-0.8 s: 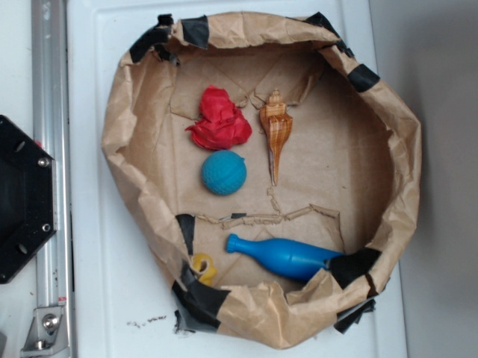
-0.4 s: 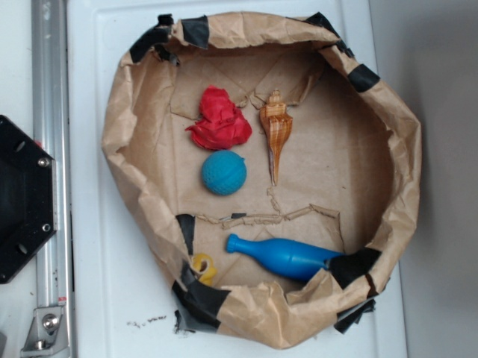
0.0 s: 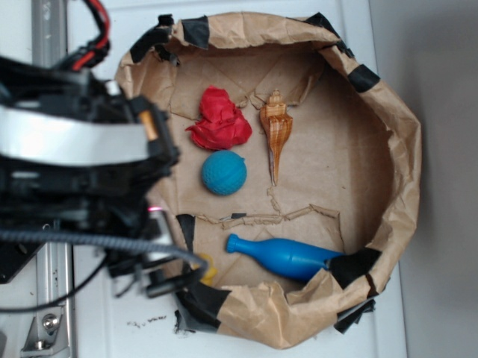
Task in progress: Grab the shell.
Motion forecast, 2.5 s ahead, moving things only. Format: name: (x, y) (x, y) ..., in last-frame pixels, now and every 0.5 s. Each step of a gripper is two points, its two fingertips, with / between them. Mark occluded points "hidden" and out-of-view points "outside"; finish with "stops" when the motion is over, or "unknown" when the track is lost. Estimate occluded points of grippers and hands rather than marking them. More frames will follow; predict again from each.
red crumpled paper: (219, 121) (205, 125) (191, 130) (189, 131) (195, 131) (199, 131)
teal textured ball: (223, 172) (211, 177) (199, 182) (192, 183) (190, 181) (187, 179)
black robot gripper: (133, 123)/(143, 209) (192, 114)/(194, 186) (251, 105)/(245, 162) (276, 104)/(267, 153) (278, 107)/(270, 154) (280, 110)/(273, 155)

